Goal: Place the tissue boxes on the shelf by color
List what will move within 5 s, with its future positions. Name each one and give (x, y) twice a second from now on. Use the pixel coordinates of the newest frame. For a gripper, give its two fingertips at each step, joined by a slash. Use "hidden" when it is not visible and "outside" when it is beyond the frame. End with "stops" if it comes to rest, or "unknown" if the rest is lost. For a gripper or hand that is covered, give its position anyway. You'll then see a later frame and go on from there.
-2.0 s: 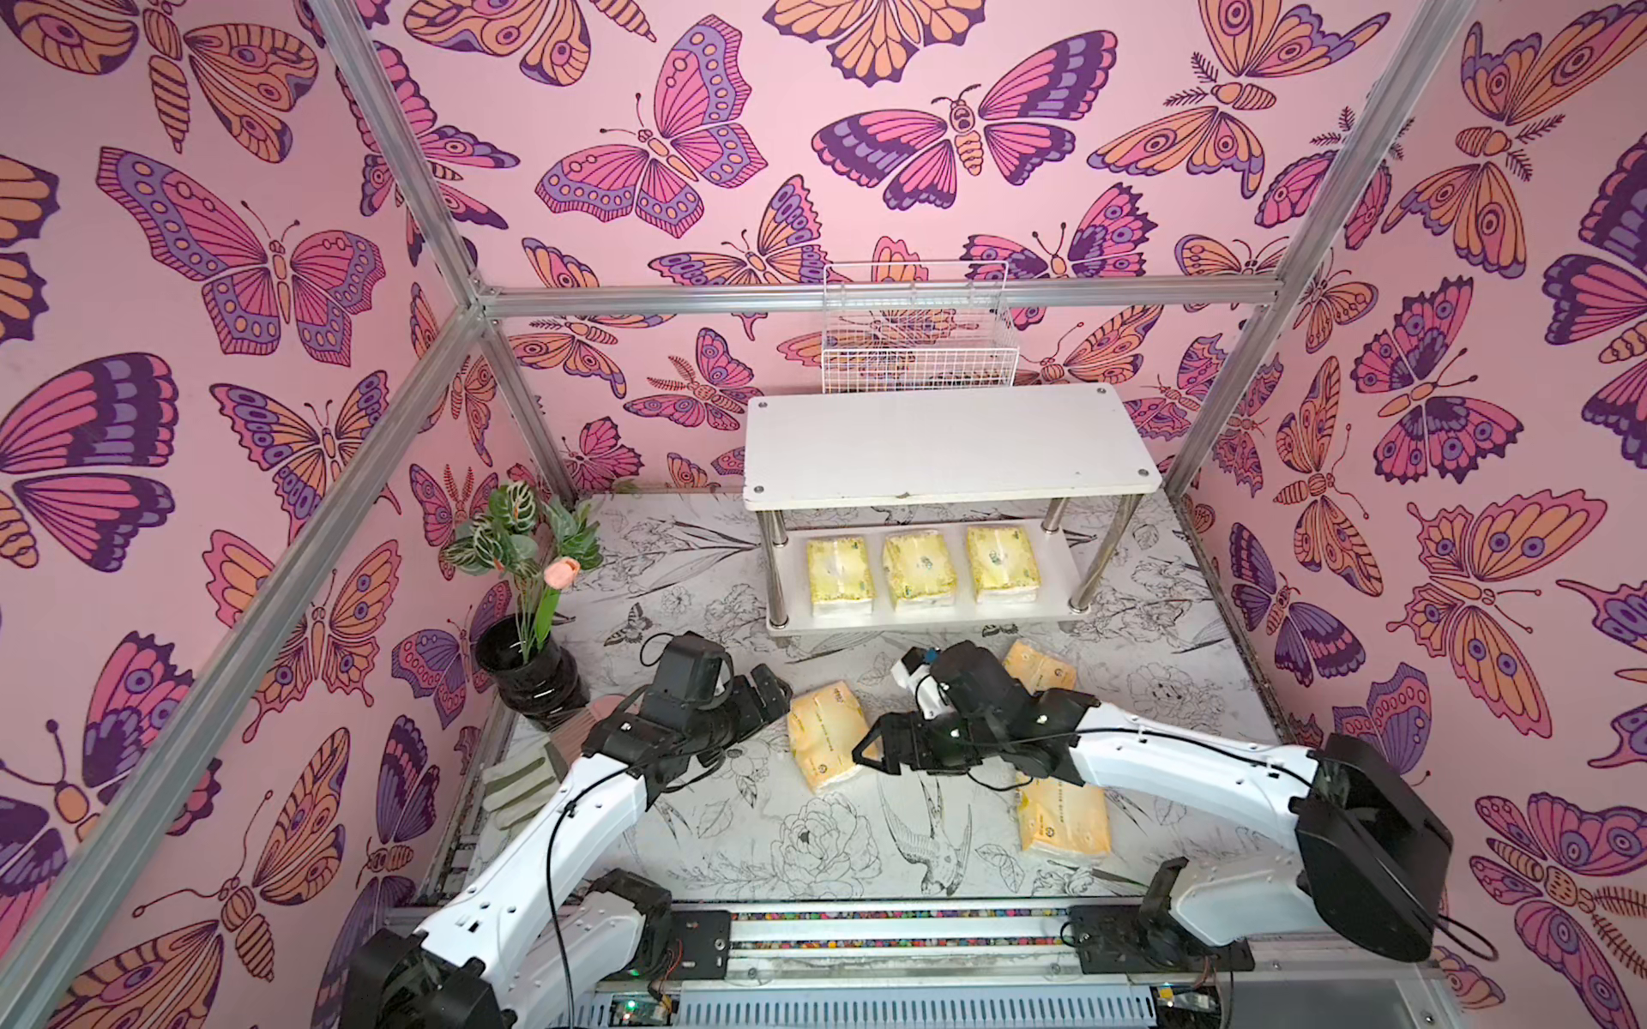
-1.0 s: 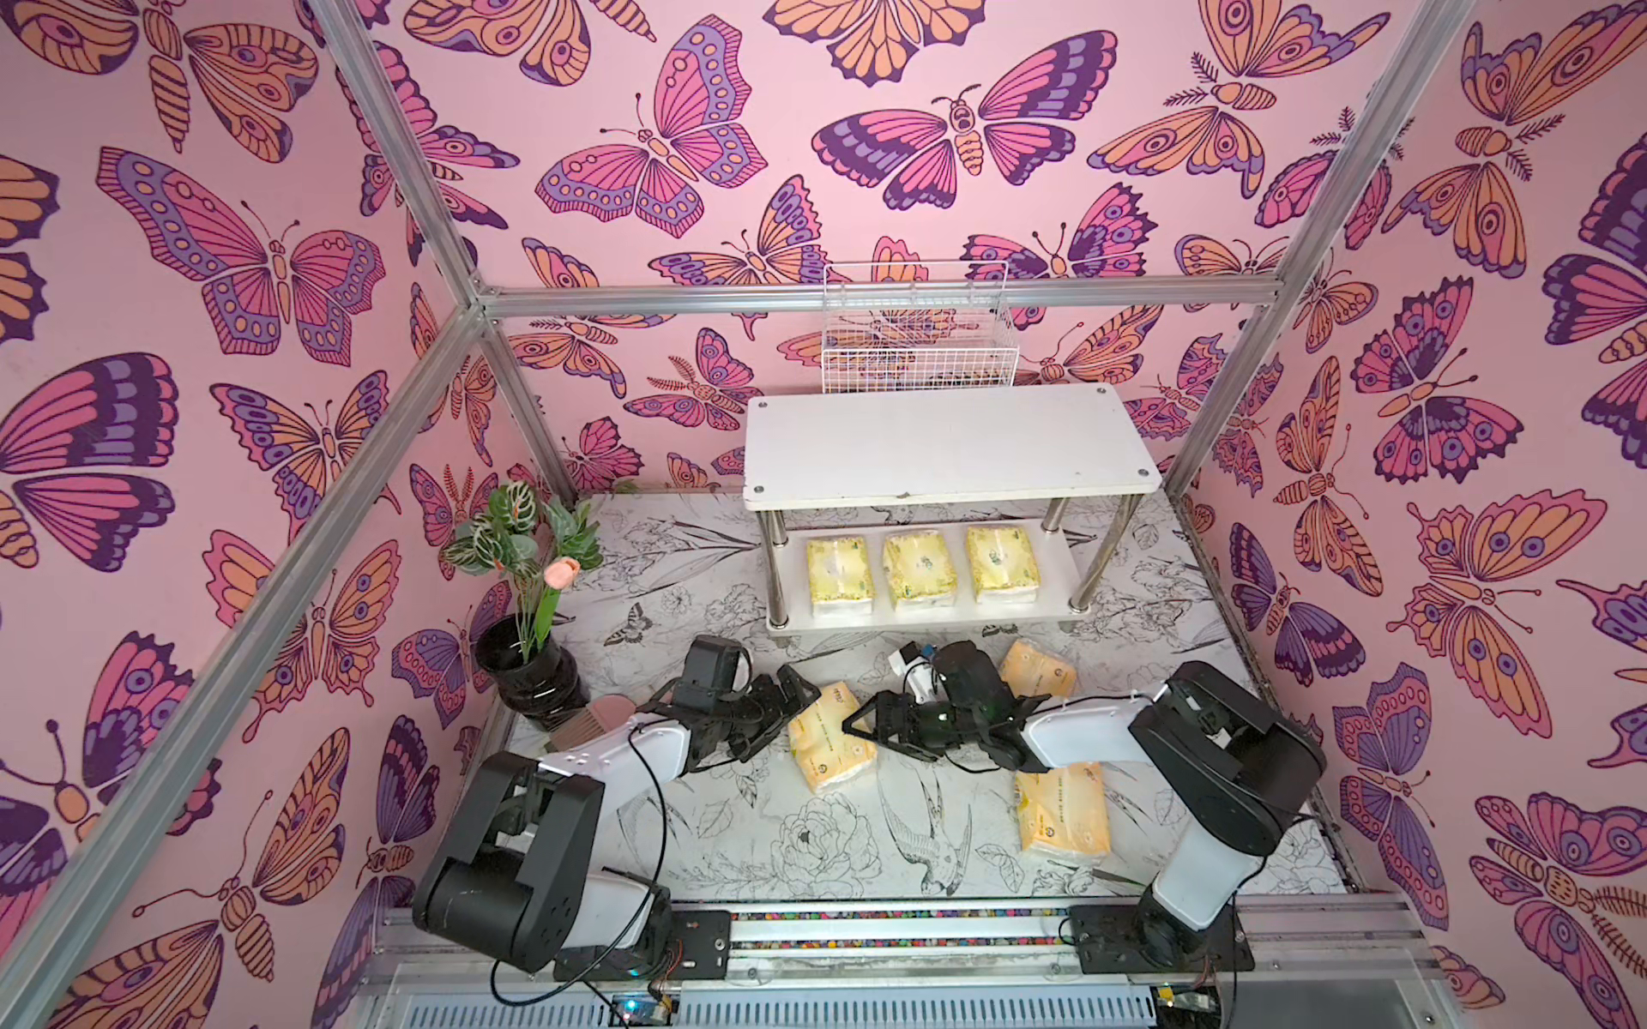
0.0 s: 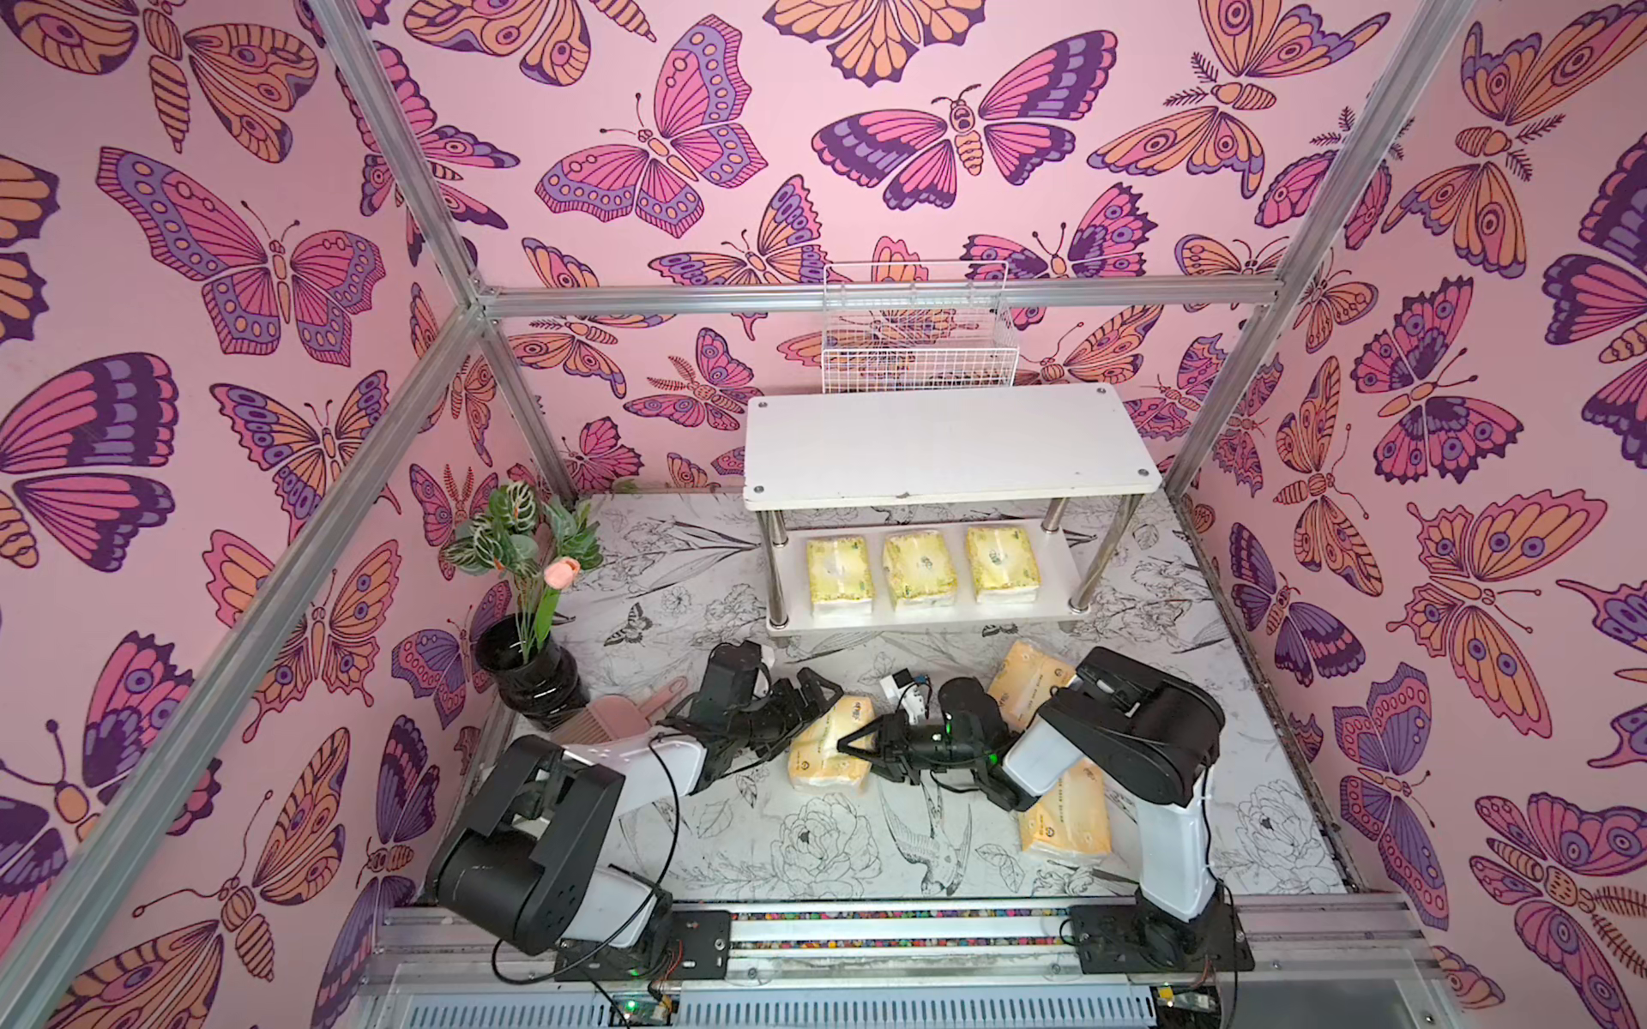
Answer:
orange tissue pack: (834, 738) (835, 711) (841, 626) (854, 466) (840, 426) (830, 433) stops
robot's left gripper: (803, 726)/(842, 693) (749, 673)/(798, 643) (698, 611)/(763, 592) (676, 539)/(742, 515) (689, 548)/(752, 524) (690, 553)/(753, 529) (693, 548)/(754, 523) (694, 549)/(755, 523) (696, 559)/(758, 533) (697, 561)/(758, 535) (702, 578)/(762, 556)
robot's right gripper: (839, 748)/(845, 757) (844, 727)/(849, 733) (850, 657)/(855, 660) (865, 476)/(869, 483) (839, 424)/(845, 435) (834, 415)/(851, 447) (879, 422)/(914, 450) (864, 414)/(893, 438) (848, 398)/(870, 423) (846, 393)/(866, 418) (951, 416)/(973, 439)

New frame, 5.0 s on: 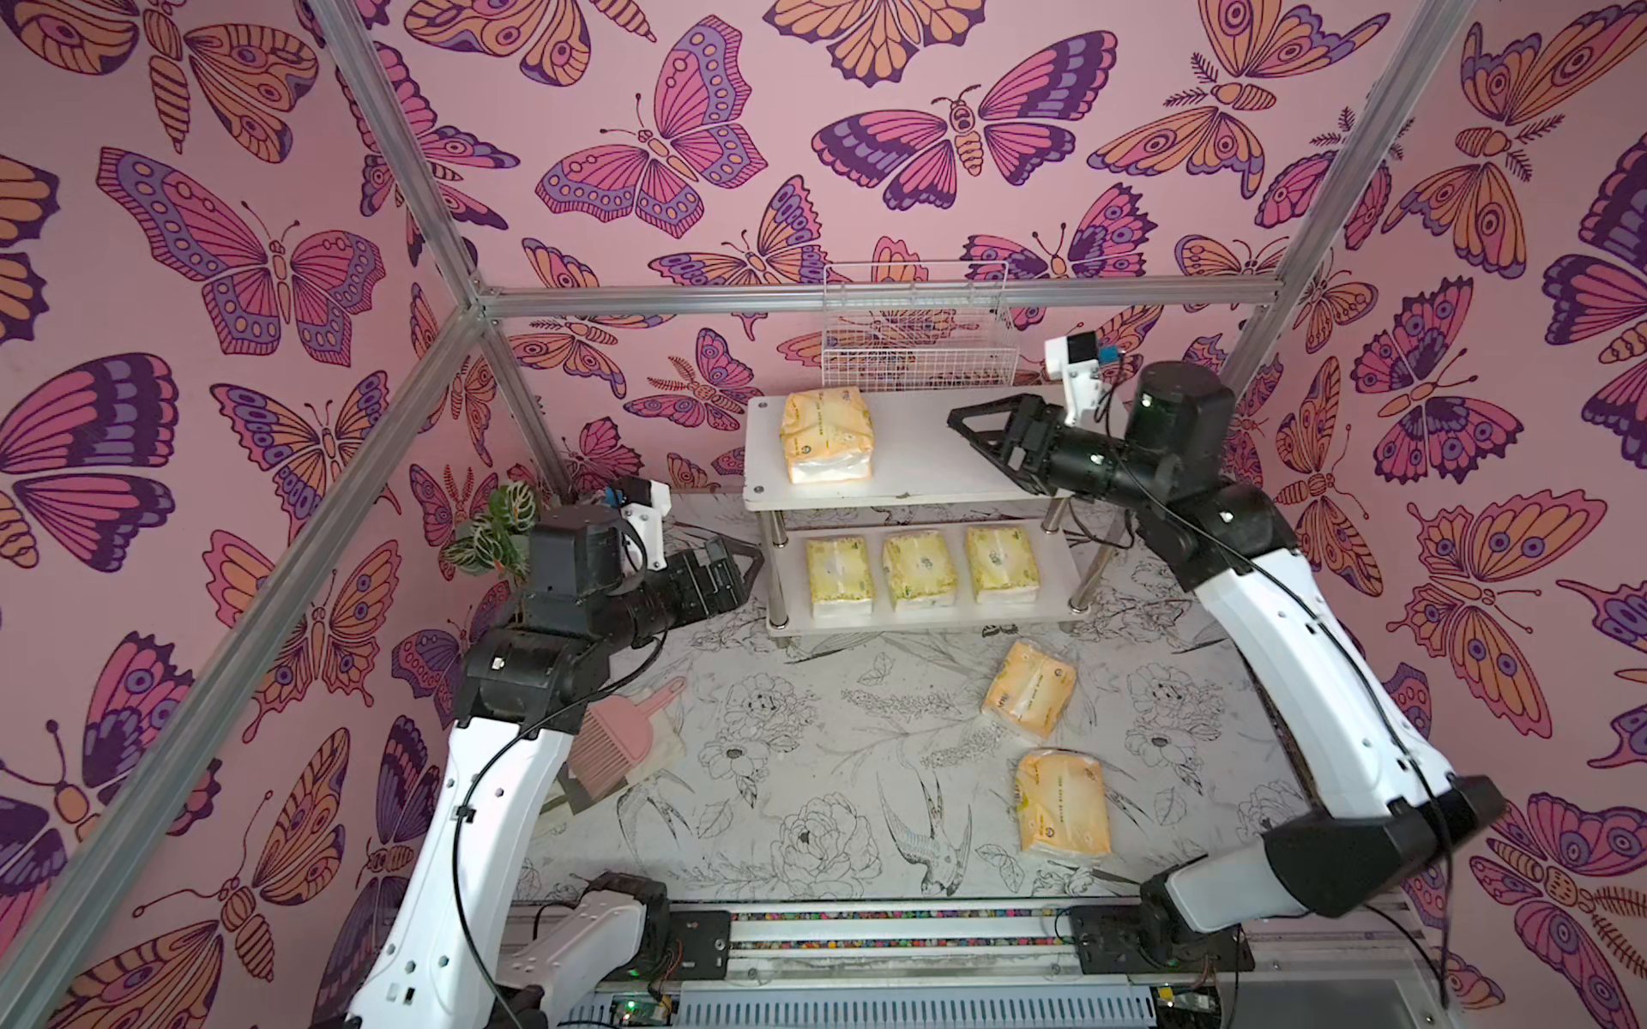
orange tissue pack: (1063, 803) (1063, 803) (1039, 795) (1007, 784) (975, 773) (924, 749) stops
robot's left gripper: (702, 578)/(762, 556) (772, 672)/(837, 669) (816, 733)/(883, 738) (829, 738)/(894, 742) (829, 749)/(893, 749) (825, 729)/(882, 715) (859, 733)/(910, 715) (885, 732)/(932, 710) (885, 736)/(931, 712) (883, 733)/(929, 711) (899, 740)/(945, 721)
robot's right gripper: (951, 416)/(973, 439) (1043, 599)/(1082, 626) (1071, 750)/(1127, 794) (1044, 772)/(1092, 820) (969, 755)/(1014, 794) (926, 717)/(973, 748) (930, 742)/(977, 770) (907, 742)/(950, 766) (919, 746)/(964, 770) (926, 751)/(964, 776) (915, 750)/(941, 772)

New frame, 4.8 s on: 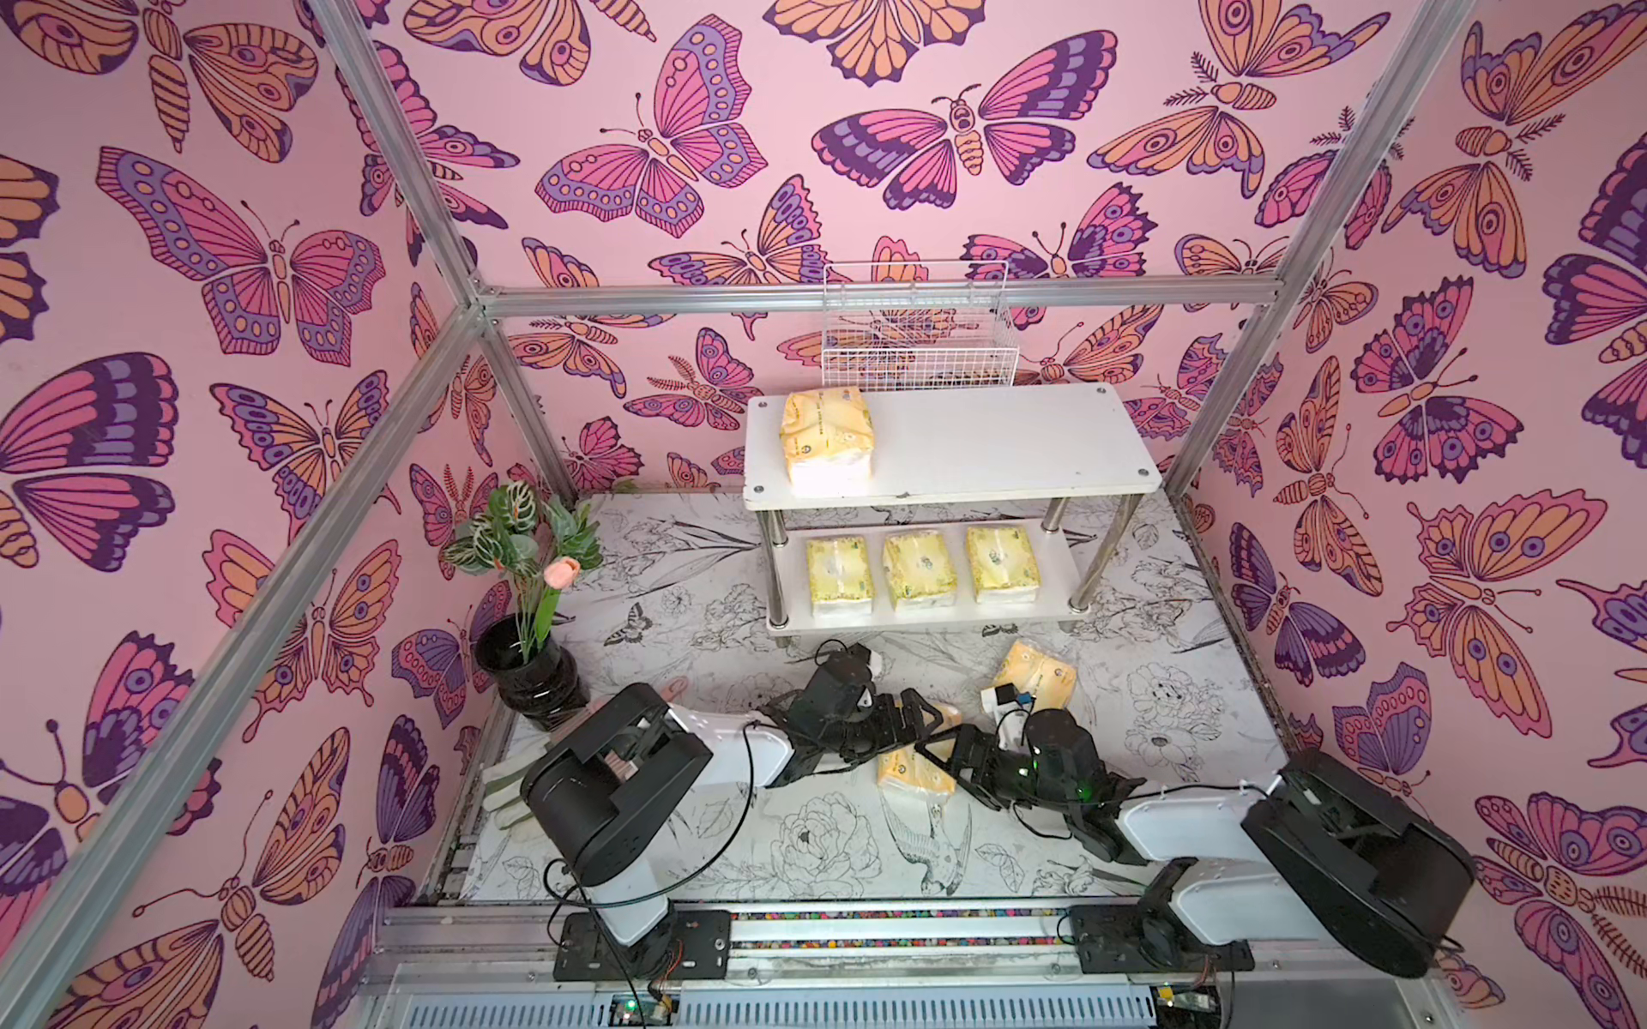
orange tissue pack: (921, 751) (921, 756) (923, 754) (924, 756) (914, 760) (917, 770) (929, 777) (953, 689) (978, 552) (988, 451) (972, 444)
robot's left gripper: (896, 739)/(942, 720) (899, 740)/(945, 721) (862, 729)/(911, 710) (872, 718)/(922, 703) (879, 738)/(928, 719) (892, 739)/(938, 719) (866, 714)/(915, 693) (787, 609)/(850, 602) (756, 555)/(829, 562) stops
robot's right gripper: (918, 748)/(946, 771) (916, 758)/(943, 779) (955, 764)/(997, 788) (938, 744)/(977, 770) (921, 739)/(947, 767) (900, 754)/(911, 777) (921, 787)/(926, 796) (924, 708)/(928, 714) (965, 571)/(971, 577) (973, 448)/(980, 458) (949, 439)/(957, 454)

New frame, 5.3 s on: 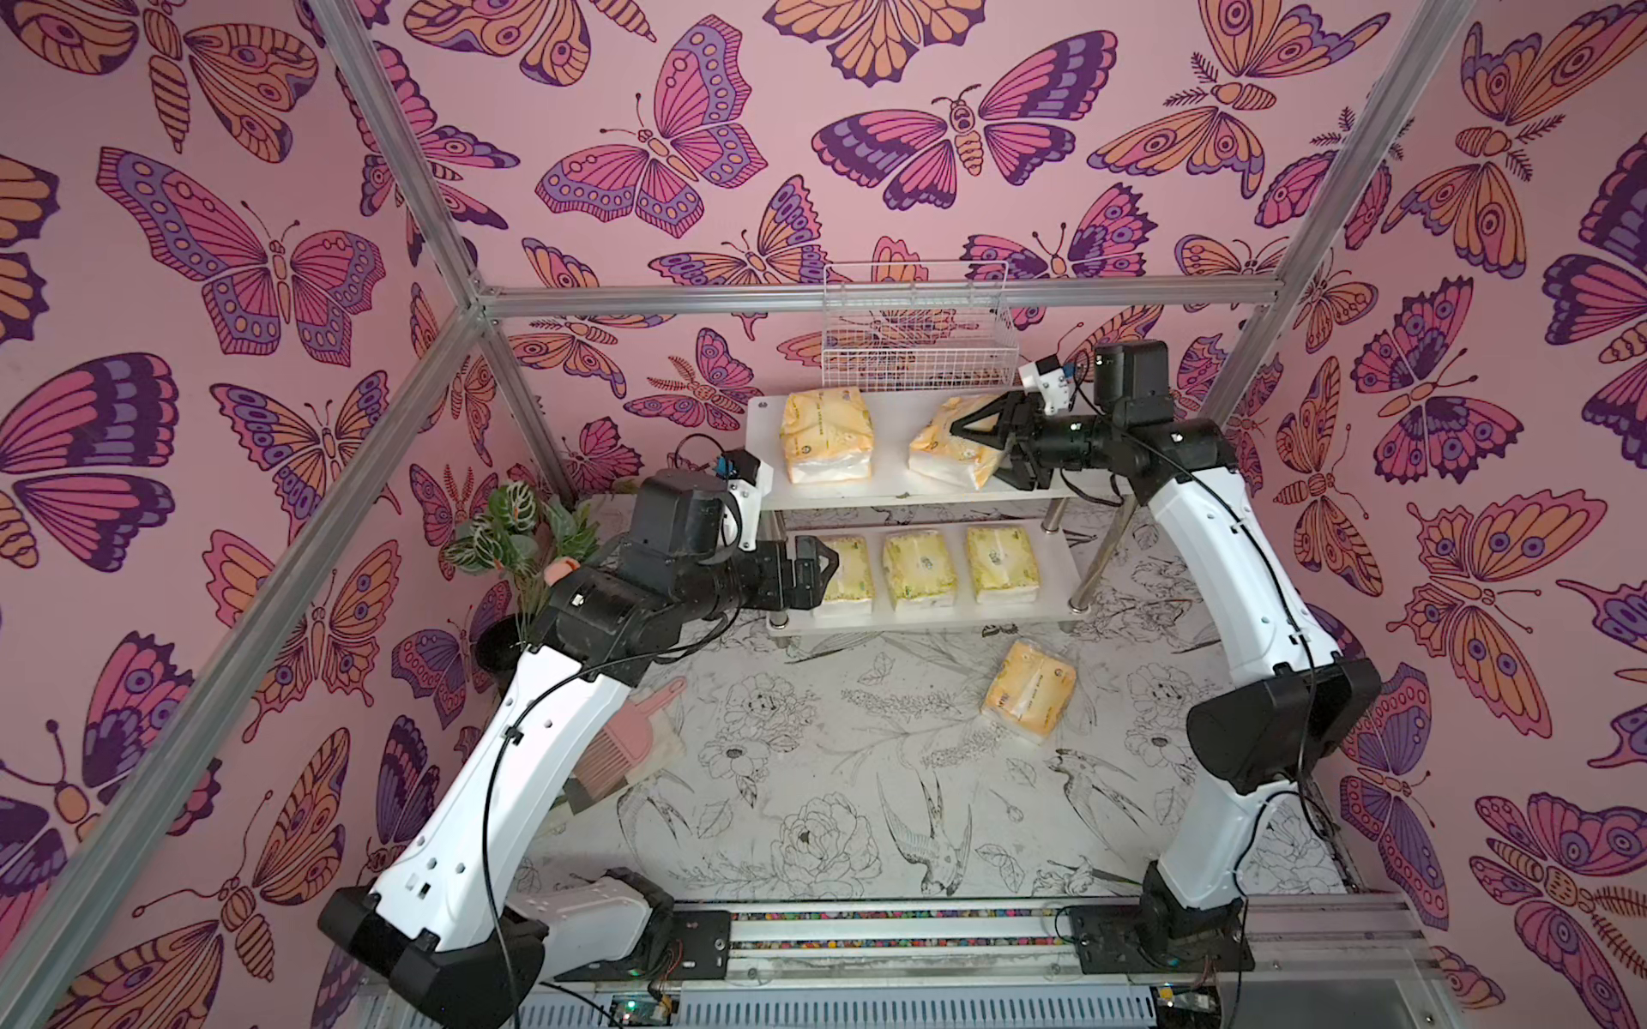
orange tissue pack: (963, 440) (969, 442) (969, 442) (959, 440) (945, 437) (942, 437) (942, 437) (942, 437) (939, 437) (926, 437) (922, 437)
robot's right gripper: (953, 426)/(969, 456) (983, 423)/(1015, 453) (994, 429)/(1030, 456) (976, 412)/(1003, 446) (949, 385)/(967, 421) (954, 386)/(979, 420) (971, 405)/(1000, 437) (977, 422)/(1005, 454) (965, 425)/(990, 456) (955, 431)/(980, 462) (947, 436)/(970, 466)

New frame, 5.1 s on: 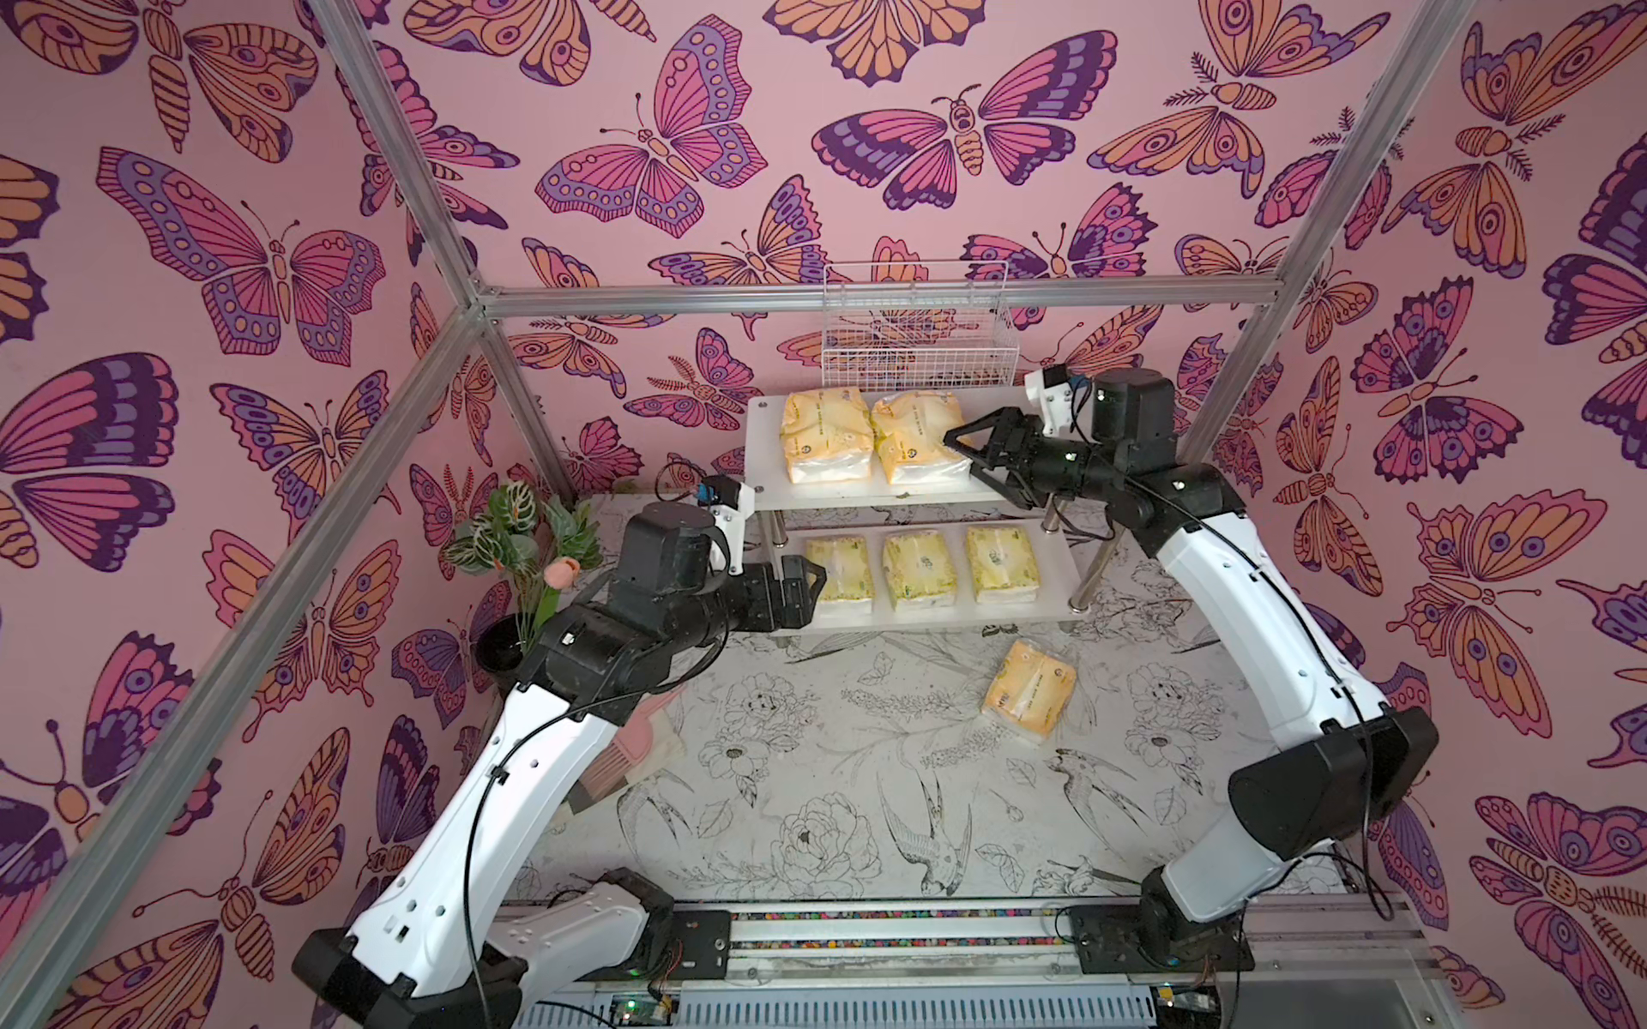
orange tissue pack: (1029, 687) (1029, 687) (1029, 687) (1024, 688) (997, 695) (956, 709) (919, 723) (917, 725) (912, 729) stops
robot's left gripper: (754, 576)/(824, 574) (731, 594)/(803, 592) (724, 679)/(791, 675) (735, 711)/(798, 702) (758, 709)/(820, 703) (778, 710)/(839, 703) (808, 716)/(865, 703) (845, 714)/(896, 695) (869, 710)/(917, 689) (887, 713)/(932, 693) (891, 723)/(937, 704)
robot's right gripper: (947, 437)/(970, 467) (1003, 452)/(1034, 479) (1059, 649)/(1112, 682) (1039, 664)/(1088, 697) (1016, 657)/(1059, 685) (923, 685)/(968, 700) (942, 692)/(993, 711) (943, 724)/(986, 743) (928, 717)/(957, 740) (900, 726)/(915, 749) (909, 742)/(917, 756)

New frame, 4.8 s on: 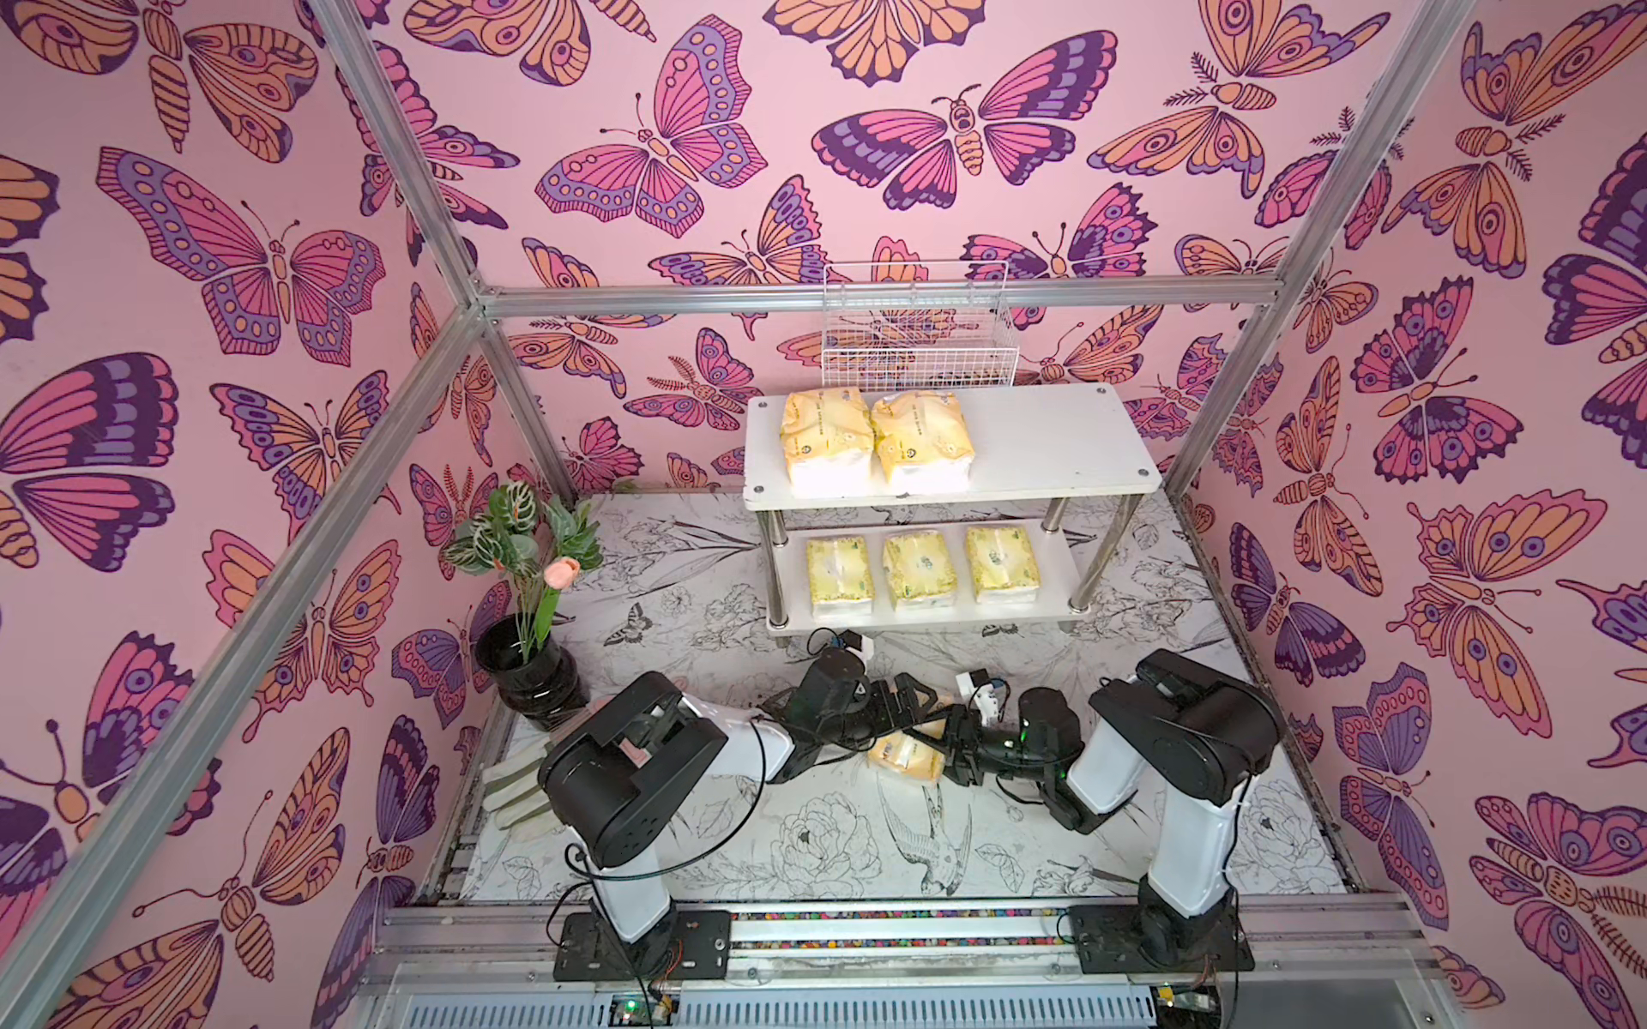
orange tissue pack: (914, 738) (919, 741) (950, 684) (1005, 592) (1056, 457) (1045, 423) (1032, 432) stops
robot's left gripper: (893, 718)/(937, 698) (872, 710)/(922, 693) (801, 641)/(862, 639) (760, 596)/(830, 602) (762, 575)/(833, 582) stops
robot's right gripper: (904, 731)/(914, 753) (916, 748)/(920, 756) (947, 694)/(950, 698) (1008, 600)/(1012, 604) (1058, 459)/(1061, 466) (1036, 435)/(1040, 443) (1028, 417)/(1045, 450) (1063, 423)/(1101, 454) (1053, 413)/(1086, 446) (1037, 392)/(1059, 430) (1035, 386)/(1054, 425)

